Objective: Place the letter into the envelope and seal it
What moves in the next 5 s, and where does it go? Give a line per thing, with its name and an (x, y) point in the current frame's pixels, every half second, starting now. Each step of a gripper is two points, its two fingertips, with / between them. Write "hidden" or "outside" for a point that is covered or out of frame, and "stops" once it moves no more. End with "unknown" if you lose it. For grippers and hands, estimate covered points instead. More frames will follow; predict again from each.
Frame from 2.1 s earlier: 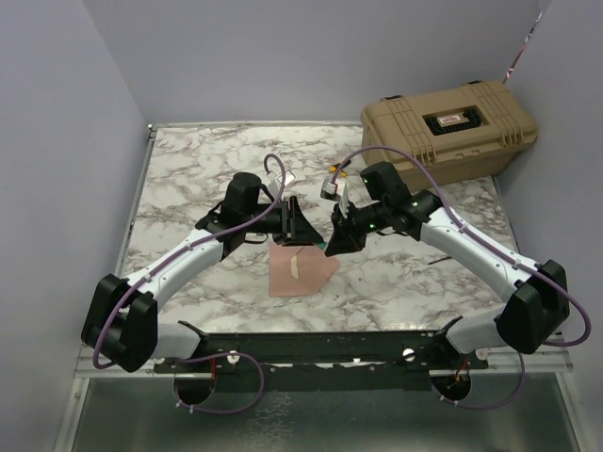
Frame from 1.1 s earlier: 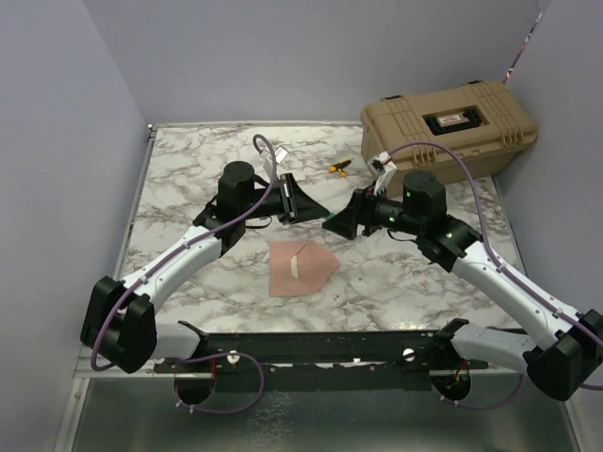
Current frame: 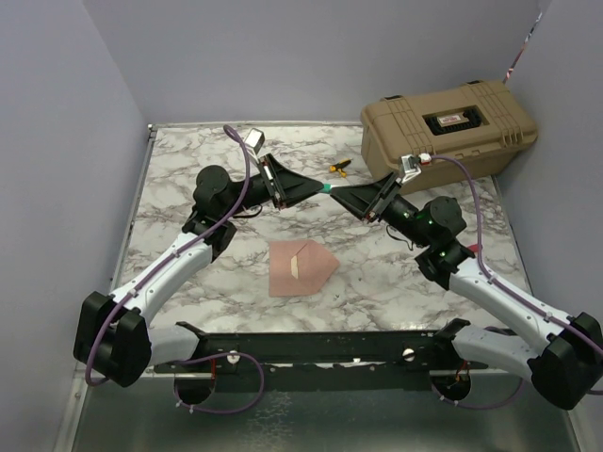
green and white glue stick: (324, 188) (321, 188) (319, 189) (324, 194) (313, 186) (307, 204) (305, 213) (305, 213) (312, 219) (323, 232) (327, 241)
robot's left gripper: (321, 184)/(321, 183) (318, 185)/(319, 183) (318, 186)/(318, 185) (320, 190)/(321, 189) (308, 183)/(309, 182) (303, 203)/(305, 202) (303, 210)/(305, 209) (302, 210)/(304, 209) (305, 214)/(307, 212) (325, 232)/(327, 231) (325, 237)/(326, 237)
robot's right gripper: (333, 188)/(332, 191) (331, 189)/(331, 191) (323, 189)/(323, 190) (332, 193)/(332, 194) (351, 181)/(353, 181) (383, 227)/(387, 228) (391, 248)/(395, 249) (389, 249)/(398, 250) (386, 229)/(406, 232) (347, 231)/(353, 216) (332, 248)/(334, 232)

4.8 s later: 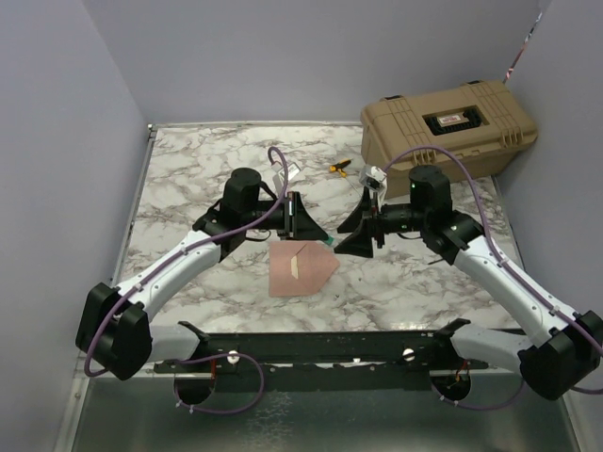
green and white glue stick: (328, 240) (327, 241) (320, 227) (321, 201) (322, 202) (323, 203) (324, 201) (331, 219) (336, 226) (336, 226) (334, 220)
robot's left gripper: (326, 236)/(327, 236) (324, 238)/(325, 238) (319, 218)/(326, 217) (320, 205)/(328, 204) (325, 211)/(332, 211) (325, 207)/(328, 208) (330, 206)/(331, 206) (333, 218)/(335, 220) (341, 225)/(343, 228) stops
robot's right gripper: (335, 247)/(337, 230) (325, 250)/(325, 240) (320, 235)/(320, 234) (320, 211)/(321, 211) (324, 218)/(324, 217) (324, 223)/(324, 222) (322, 219)/(322, 219) (337, 215)/(349, 207) (332, 207)/(340, 199) (331, 215)/(336, 207) (333, 212)/(337, 209)

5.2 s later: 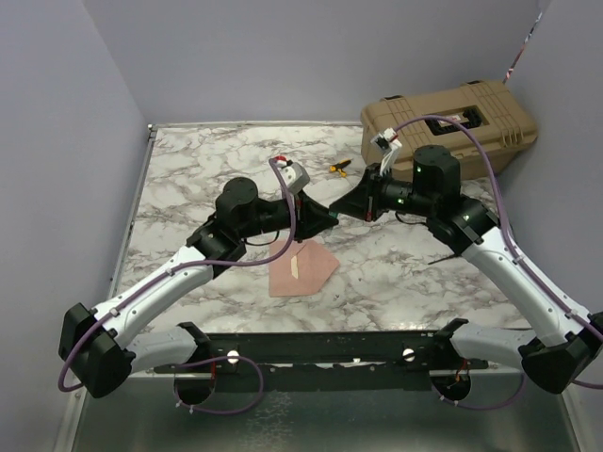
green and white glue stick: (333, 217) (322, 195) (331, 215) (335, 238) (331, 236) (327, 224) (329, 231) (334, 246) (334, 249) (329, 237) (321, 223)
robot's left gripper: (337, 216)/(339, 219) (324, 194)/(327, 198) (332, 220)/(334, 225) (336, 243)/(337, 248) (336, 240)/(337, 244) (326, 215)/(328, 219) (331, 239)/(332, 244) (335, 250)/(335, 254) (336, 250)/(336, 254) (327, 223)/(329, 227) (323, 225)/(325, 228)
robot's right gripper: (333, 205)/(333, 205) (327, 185)/(329, 186) (330, 213)/(342, 203) (337, 243)/(339, 234) (334, 234)/(335, 232) (327, 204)/(337, 208) (333, 234)/(342, 219) (340, 252)/(343, 236) (338, 247)/(339, 244) (331, 219)/(333, 218) (332, 203)/(347, 200)

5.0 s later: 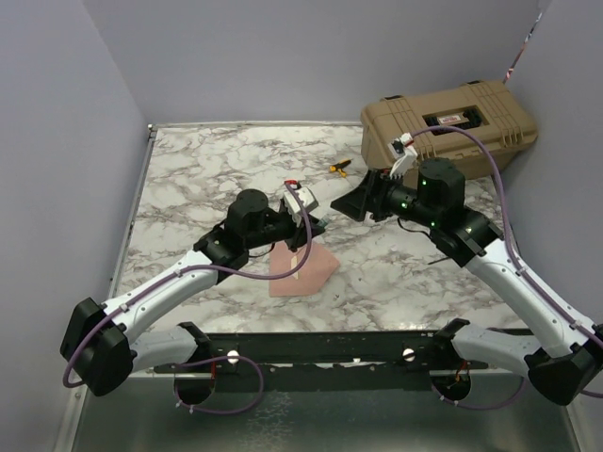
green and white glue stick: (321, 223) (331, 243) (333, 248) (332, 248) (331, 246) (329, 235) (328, 218) (331, 224) (334, 247) (336, 251) (337, 251)
robot's left gripper: (323, 224)/(325, 228) (332, 246)/(333, 250) (333, 250)/(333, 254) (333, 250)/(333, 254) (333, 250)/(334, 254) (333, 243)/(334, 247) (328, 209)/(330, 213) (333, 226)/(335, 230) (335, 249)/(335, 254) stops
robot's right gripper: (332, 203)/(347, 201) (335, 244)/(339, 234) (335, 251)/(338, 240) (336, 246)/(342, 233) (334, 245)/(336, 237) (333, 239)/(333, 239) (332, 204)/(333, 205) (330, 212)/(346, 201) (336, 252)/(338, 242) (337, 258)/(341, 243) (339, 259)/(344, 243)

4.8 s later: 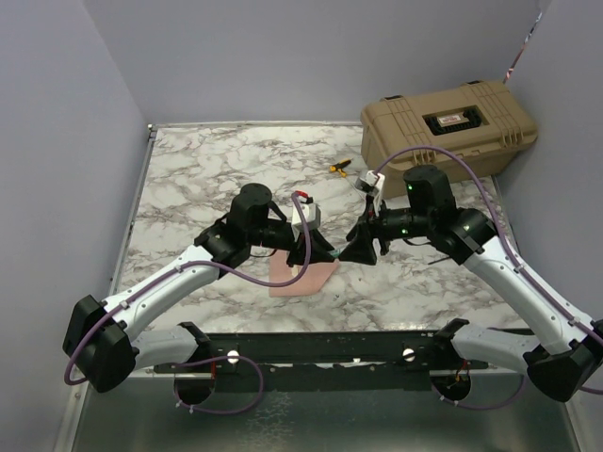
green and white glue stick: (337, 251) (337, 251) (331, 243) (327, 231) (326, 225) (327, 205) (325, 197) (324, 197) (324, 195) (331, 192) (336, 190)
robot's left gripper: (335, 253)/(335, 258) (335, 252)/(335, 256) (331, 244)/(331, 248) (327, 229)/(329, 234) (308, 201)/(324, 222) (310, 195)/(315, 200) (313, 197)/(314, 195) (313, 196)/(313, 196) (313, 194)/(313, 194) (321, 191)/(321, 191) (325, 189)/(326, 189)
robot's right gripper: (339, 256)/(345, 239) (340, 255)/(342, 249) (332, 239)/(334, 238) (329, 224)/(332, 224) (334, 218)/(336, 218) (339, 196)/(340, 196) (334, 193)/(334, 193) (335, 193)/(335, 193) (332, 193)/(334, 192) (331, 194)/(329, 193) (330, 195)/(329, 194)

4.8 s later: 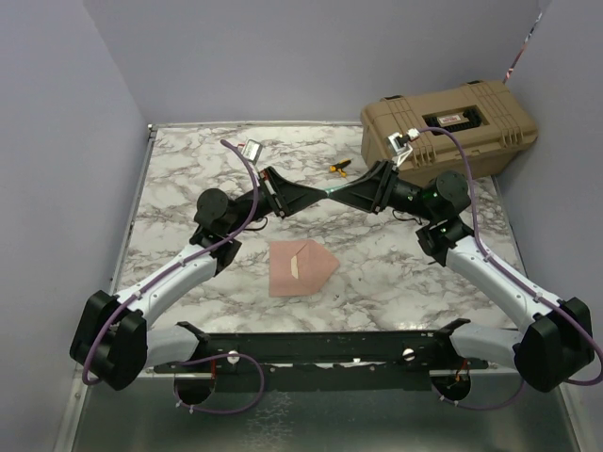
green and white glue stick: (335, 190) (336, 190) (336, 189) (335, 189) (335, 190) (327, 197) (310, 238) hidden hidden hidden hidden
robot's left gripper: (324, 190)/(325, 190) (327, 189)/(327, 189) (327, 190)/(327, 190) (326, 191)/(326, 191) (326, 191)/(326, 191) (313, 193)/(321, 196) (280, 239)/(285, 237) (276, 265)/(276, 265) (279, 266)/(279, 266) (276, 249)/(276, 249) (284, 250)/(284, 250)
robot's right gripper: (330, 195)/(329, 194) (329, 196)/(329, 195) (331, 193)/(330, 193) (331, 191)/(331, 191) (329, 191)/(329, 191) (336, 181)/(338, 182) (309, 232)/(313, 232) (292, 256)/(296, 255) stops

